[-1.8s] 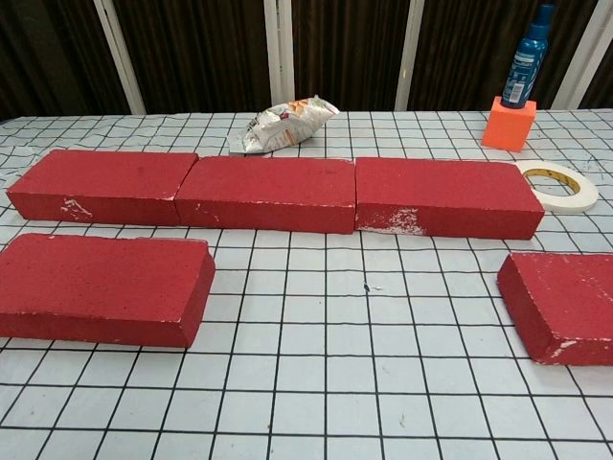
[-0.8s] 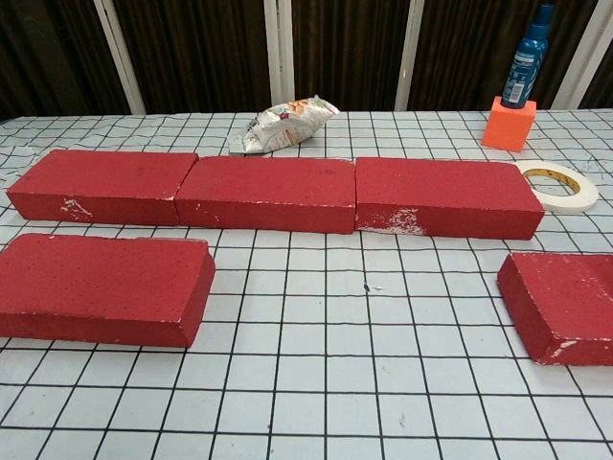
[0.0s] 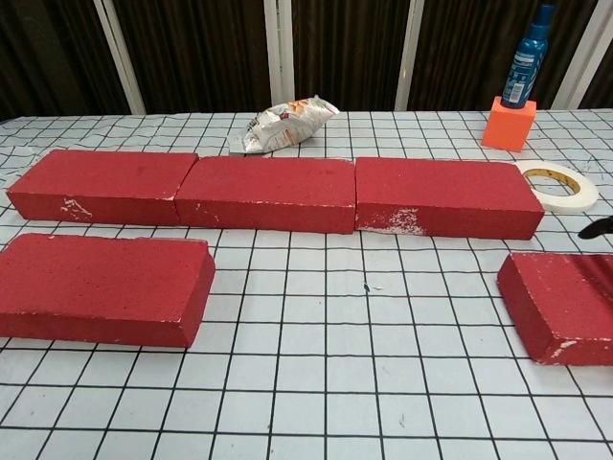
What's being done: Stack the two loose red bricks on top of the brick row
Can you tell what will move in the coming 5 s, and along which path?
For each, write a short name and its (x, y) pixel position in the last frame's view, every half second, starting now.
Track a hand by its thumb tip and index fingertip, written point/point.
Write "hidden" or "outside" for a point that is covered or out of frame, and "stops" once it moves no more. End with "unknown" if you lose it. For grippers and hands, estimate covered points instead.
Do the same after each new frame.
red brick: (611, 307) (611, 306) (611, 298) (606, 246) (558, 159) (466, 136) (405, 143) (372, 153) (361, 158) (358, 164) (360, 166)
right robot hand: (611, 333)/(580, 236) (611, 339)/(569, 244) (611, 332)/(569, 243) (607, 279)/(560, 195) (550, 186)/(506, 112) (443, 153)/(418, 95) (378, 159)/(362, 106) (347, 168)/(334, 115) (335, 173)/(325, 120) (332, 177)/(323, 125) (335, 180)/(324, 126)

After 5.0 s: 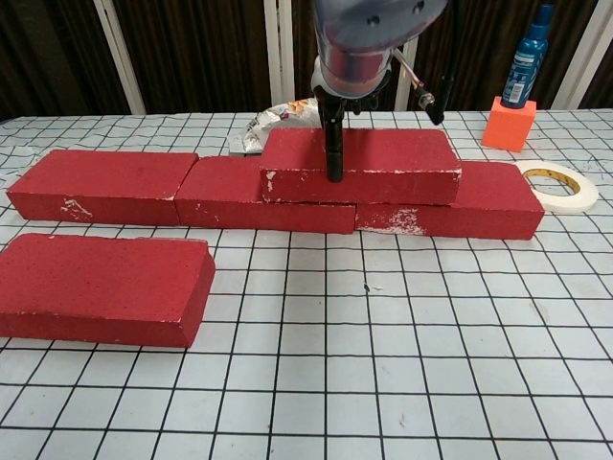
left robot hand: outside outside outside outside outside outside outside (0, 295)/(75, 193) (19, 312)/(94, 211) (35, 320)/(104, 222) (37, 321)/(108, 226)
right robot hand: (335, 180)/(324, 126) (333, 179)/(323, 123) (330, 177)/(321, 119) (358, 164)/(343, 97) (534, 118)/(508, 15) outside outside outside outside outside outside

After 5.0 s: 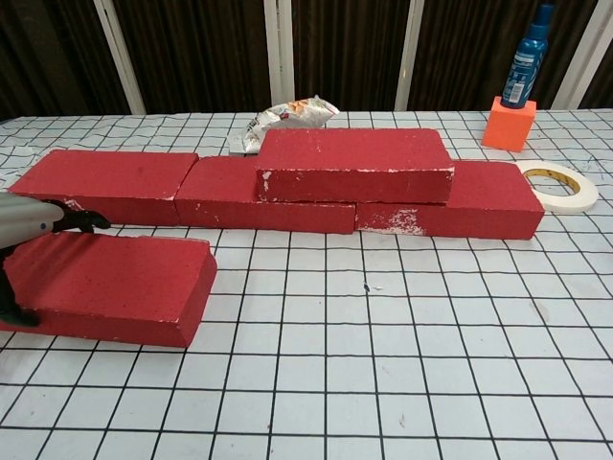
red brick: (95, 286) (94, 284) (94, 283) (94, 283) (92, 284) (97, 262) (102, 185) (118, 127) (130, 141) (141, 150) (151, 153)
left robot hand: (37, 321)/(108, 226) (39, 314)/(108, 221) (36, 315)/(107, 221) (35, 316)/(107, 223) (36, 315)/(104, 230) (39, 293)/(107, 211) (40, 213)/(107, 139) (67, 146)/(124, 84) (86, 157)/(138, 98) (103, 164)/(150, 108) (116, 168)/(159, 112)

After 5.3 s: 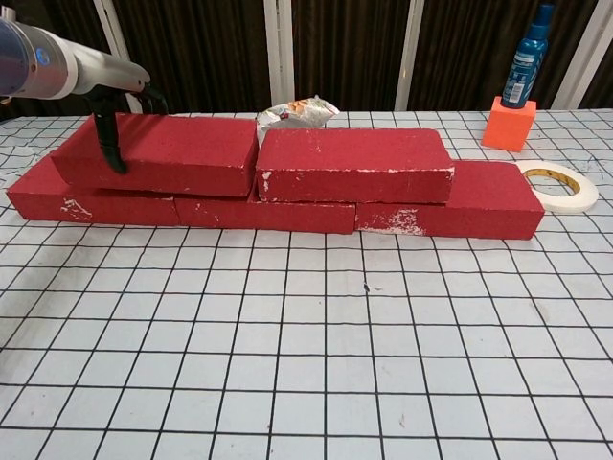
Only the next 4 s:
red brick: (158, 154) (162, 153) (166, 155) (168, 158) stops
left robot hand: (124, 171)/(165, 114) (129, 170)/(168, 113) (134, 173)/(173, 116) (136, 176)/(175, 119) (136, 178)/(176, 123) (135, 179)/(175, 124) (135, 180)/(176, 122) (136, 172)/(177, 107) (136, 156)/(179, 87)

